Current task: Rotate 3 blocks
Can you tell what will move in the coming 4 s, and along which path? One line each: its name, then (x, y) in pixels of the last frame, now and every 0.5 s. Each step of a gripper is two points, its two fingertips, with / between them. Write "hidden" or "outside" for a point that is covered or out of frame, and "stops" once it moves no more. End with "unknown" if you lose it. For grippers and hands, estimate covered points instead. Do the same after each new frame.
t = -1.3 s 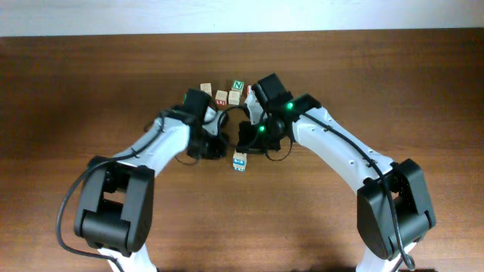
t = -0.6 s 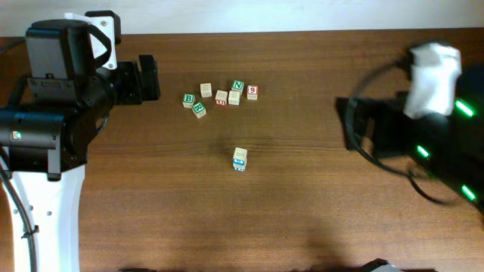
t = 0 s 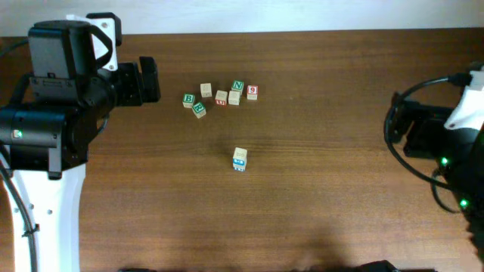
robot's left gripper: (104, 74)/(155, 71) (104, 74)/(155, 72) (104, 74)/(155, 72) (105, 81)/(156, 78) (82, 119)/(135, 116) (112, 171)/(155, 169) stops
robot's right gripper: (394, 101)/(455, 106) (354, 157)/(395, 155) (344, 166)/(383, 165) stops

